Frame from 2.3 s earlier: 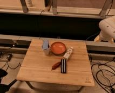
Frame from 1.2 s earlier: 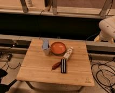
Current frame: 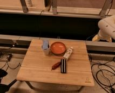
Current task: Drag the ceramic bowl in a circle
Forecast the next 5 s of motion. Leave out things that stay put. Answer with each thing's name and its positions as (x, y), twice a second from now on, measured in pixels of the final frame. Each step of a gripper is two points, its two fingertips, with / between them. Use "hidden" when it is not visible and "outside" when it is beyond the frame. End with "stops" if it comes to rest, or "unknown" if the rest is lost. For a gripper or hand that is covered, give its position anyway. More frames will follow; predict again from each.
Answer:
robot's right gripper: (93, 42)/(108, 42) (81, 42)/(94, 39) (70, 46)/(81, 41) (65, 51)/(74, 44) (67, 51)/(77, 45) (71, 50)/(83, 47) (63, 49)/(73, 44) (60, 46)/(69, 41) (62, 47)/(72, 42) (57, 48)/(66, 44) (54, 49)/(61, 44)

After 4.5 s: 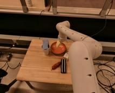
orange ceramic bowl: (58, 48) (58, 48) (58, 48) (58, 48) (58, 48) (58, 48) (59, 52) (61, 54) (62, 52) (59, 51) (57, 51)
white labelled bottle: (68, 54) hidden (68, 54) (68, 54) (68, 54) (68, 54) (70, 54) (71, 55) (74, 55) hidden hidden
robot's right gripper: (57, 48)/(66, 44) (54, 49)/(61, 44) (55, 48)/(62, 43) (59, 47)/(66, 43) (60, 49)/(68, 46) (60, 50)/(64, 48) (63, 49)/(64, 49) (66, 51)/(67, 51) (69, 49)/(70, 49) (63, 47)/(63, 47) (63, 48)/(63, 48)

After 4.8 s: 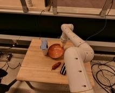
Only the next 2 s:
orange ceramic bowl: (56, 51) (60, 51) (64, 52) (61, 50) (58, 50)
robot's right gripper: (62, 48)/(62, 47) (66, 50)/(67, 50) (72, 49)/(72, 49) (66, 46)/(67, 46) (63, 46)/(63, 46)

